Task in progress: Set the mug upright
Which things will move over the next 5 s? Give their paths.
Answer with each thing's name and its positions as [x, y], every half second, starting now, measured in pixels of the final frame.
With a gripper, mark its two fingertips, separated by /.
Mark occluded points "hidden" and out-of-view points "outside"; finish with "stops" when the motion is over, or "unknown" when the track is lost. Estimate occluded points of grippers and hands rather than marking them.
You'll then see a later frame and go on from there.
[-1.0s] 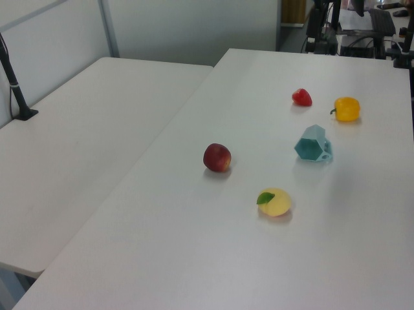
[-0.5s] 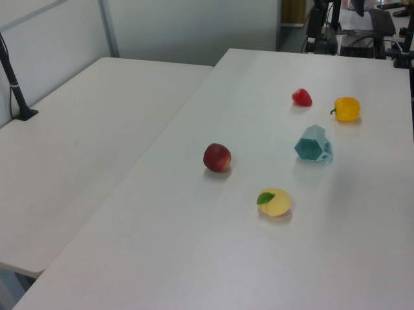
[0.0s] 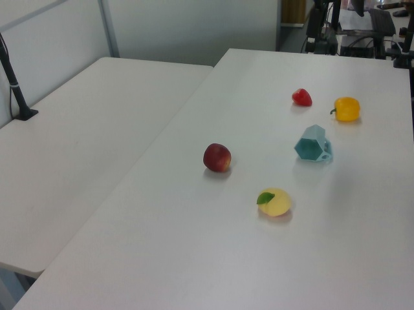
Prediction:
light blue hexagonal mug: [313, 144] [313, 144] [313, 144] [313, 144] [313, 144] [313, 144] [313, 144] [313, 144] [315, 139] [315, 135] [313, 129]
gripper: [314, 43]/[308, 52] [314, 43]/[308, 52] [314, 43]/[308, 52] [315, 50]/[312, 64] [318, 65]/[313, 86] [315, 99]/[309, 123] [311, 126]/[306, 151] [314, 128]/[310, 153] [315, 123]/[314, 138] [317, 123]/[317, 129] [317, 127]/[317, 130]

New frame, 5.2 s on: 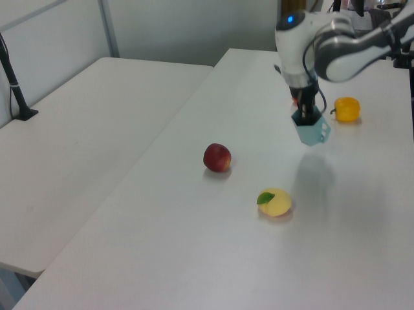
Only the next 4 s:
light blue hexagonal mug: [311, 127] [301, 93] [288, 94] [276, 106] [269, 119] [268, 121] stops
gripper: [312, 123]/[312, 125] [297, 92]/[297, 93] [287, 89]/[287, 90] [274, 107]/[274, 108] [266, 118]/[266, 120] [263, 118]/[265, 124] [255, 92]/[258, 105] [277, 51]/[275, 61] [314, 38]/[306, 43]

